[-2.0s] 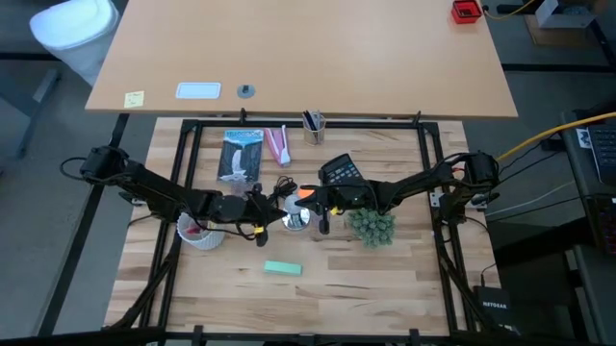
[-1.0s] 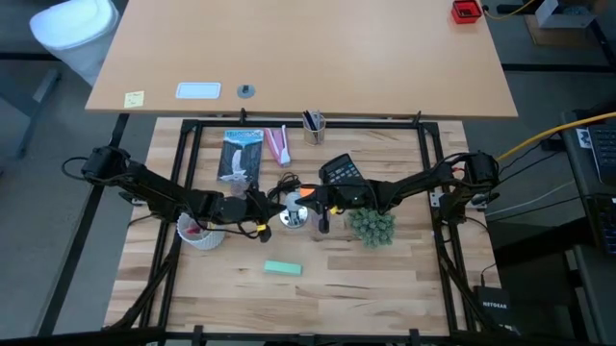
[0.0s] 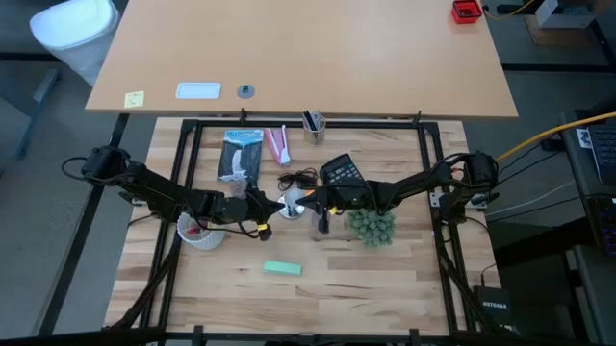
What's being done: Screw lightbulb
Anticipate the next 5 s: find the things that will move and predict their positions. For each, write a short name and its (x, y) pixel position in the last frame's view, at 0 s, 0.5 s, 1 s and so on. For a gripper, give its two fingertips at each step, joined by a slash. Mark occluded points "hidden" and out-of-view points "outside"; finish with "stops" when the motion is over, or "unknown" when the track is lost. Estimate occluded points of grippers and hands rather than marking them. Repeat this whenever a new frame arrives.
robot's left gripper: (285, 205)/(285, 205) (284, 203)/(284, 203) (284, 203)/(284, 203) (284, 203)/(284, 203) (283, 201)/(283, 201) (277, 189)/(277, 189) (283, 191)/(283, 191) (283, 193)/(283, 193) (286, 195)/(286, 195) (288, 198)/(288, 198) (289, 200)/(289, 200)

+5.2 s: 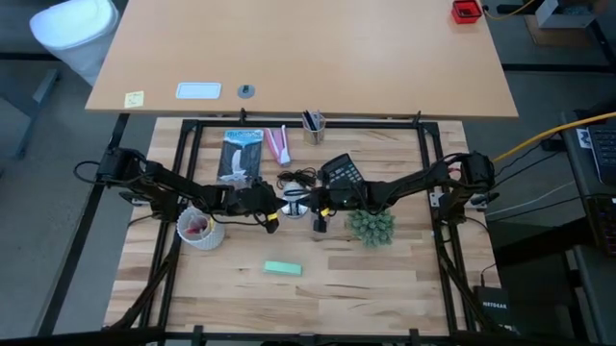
robot's left gripper: (288, 202)/(288, 202) (287, 204)/(287, 204) (288, 214)/(288, 214) (287, 202)/(287, 202) (286, 199)/(286, 199) (286, 197)/(286, 197) (285, 196)/(285, 196) (282, 193)/(282, 193) (282, 191)/(282, 191) (282, 191)/(282, 191) (280, 199)/(280, 199)
robot's right gripper: (297, 201)/(297, 200) (299, 202)/(299, 202) (306, 190)/(307, 189) (303, 180)/(303, 180) (301, 183)/(301, 183) (302, 188)/(302, 188) (301, 193)/(301, 192) (301, 196)/(301, 196) (301, 199)/(301, 198) (304, 191)/(304, 191) (304, 183)/(304, 183)

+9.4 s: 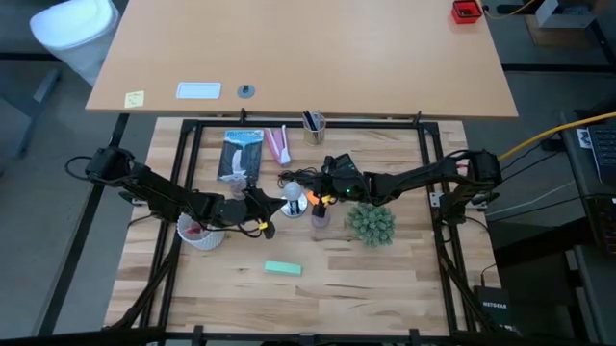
robot's left gripper: (287, 201)/(287, 201) (287, 196)/(287, 196) (285, 194)/(285, 194) (282, 190)/(282, 190) (282, 185)/(282, 185) (281, 190)/(281, 190) (286, 202)/(286, 202) (287, 199)/(287, 199) (286, 196)/(286, 196) (282, 190)/(282, 190) (281, 188)/(281, 188)
robot's right gripper: (300, 182)/(301, 181) (299, 185)/(299, 185) (299, 188)/(299, 188) (298, 196)/(298, 195) (297, 196)/(297, 195) (301, 181)/(301, 180) (302, 182)/(302, 182) (300, 185)/(300, 184) (300, 190)/(300, 189) (299, 197)/(299, 196) (298, 188)/(298, 187)

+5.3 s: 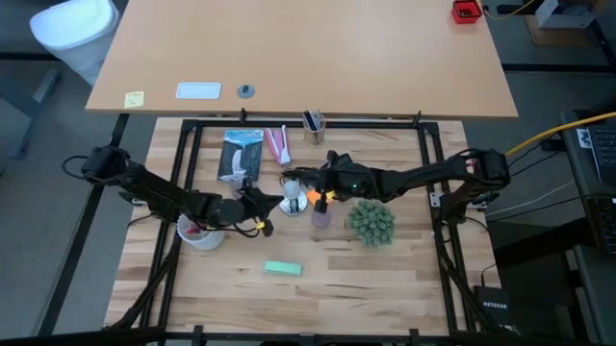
robot's left gripper: (284, 197)/(284, 197) (285, 196)/(285, 196) (282, 190)/(282, 190) (281, 186)/(281, 186) (281, 192)/(281, 192) (281, 197)/(281, 197) (285, 199)/(285, 199) (284, 194)/(284, 194) (282, 189)/(282, 189) (280, 183)/(280, 183) (286, 198)/(286, 198)
robot's right gripper: (301, 177)/(301, 176) (299, 184)/(299, 183) (298, 195)/(298, 195) (298, 200)/(298, 199) (302, 177)/(303, 176) (300, 182)/(300, 181) (299, 183)/(299, 182) (298, 190)/(298, 189) (298, 199)/(298, 199) (298, 188)/(298, 188) (299, 178)/(299, 178)

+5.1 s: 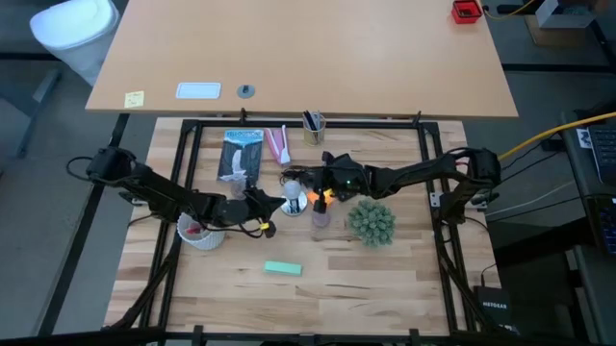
robot's left gripper: (286, 199)/(286, 199) (284, 196)/(284, 196) (281, 191)/(281, 191) (281, 189)/(281, 189) (280, 192)/(280, 192) (284, 201)/(284, 201) (287, 198)/(287, 198) (283, 192)/(283, 192) (282, 186)/(282, 186) (279, 184)/(279, 184) (285, 201)/(285, 201)
robot's right gripper: (298, 181)/(298, 180) (297, 187)/(298, 187) (297, 197)/(297, 196) (294, 200)/(295, 200) (299, 179)/(299, 178) (299, 181)/(299, 181) (298, 186)/(299, 185) (298, 194)/(298, 193) (294, 200)/(294, 199) (295, 188)/(296, 188) (304, 172)/(304, 171)

